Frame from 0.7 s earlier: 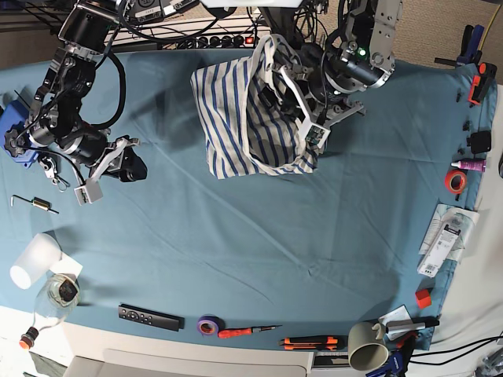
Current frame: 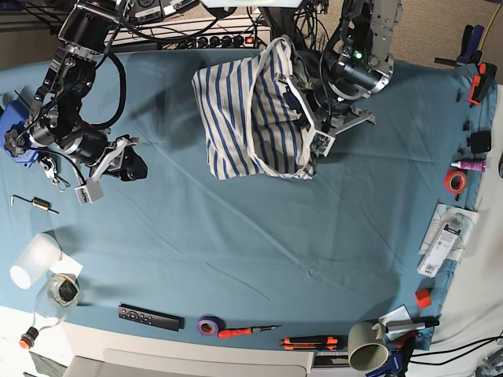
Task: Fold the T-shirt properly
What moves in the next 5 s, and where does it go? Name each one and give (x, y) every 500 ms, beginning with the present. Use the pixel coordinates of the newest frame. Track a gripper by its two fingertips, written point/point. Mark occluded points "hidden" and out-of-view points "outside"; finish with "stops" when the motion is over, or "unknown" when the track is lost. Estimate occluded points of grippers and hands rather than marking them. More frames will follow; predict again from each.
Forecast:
robot's left gripper: (305, 130)/(304, 130) (316, 138)/(315, 138) (333, 130)/(333, 130) (333, 142)/(317, 137) (302, 124)/(301, 123) (293, 121)/(292, 121) (302, 122)/(301, 122) (376, 136)/(375, 136) (402, 98)/(401, 98) (399, 53)/(399, 53) (398, 23)/(397, 23)
robot's right gripper: (146, 166)/(138, 169) (146, 166)/(138, 169) (149, 167)/(141, 170) (163, 171)/(157, 174) (238, 152)/(233, 158) (259, 142)/(254, 146) (254, 154)/(249, 158) (196, 168)/(190, 172) (180, 109)/(172, 114) (177, 40)/(169, 44) outside

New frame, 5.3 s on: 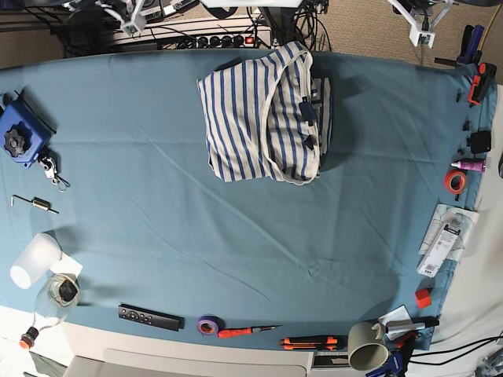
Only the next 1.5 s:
robot's left gripper: (397, 13)/(396, 13) outside outside outside
robot's right gripper: outside outside outside/(168, 3) (177, 20)/(170, 25)

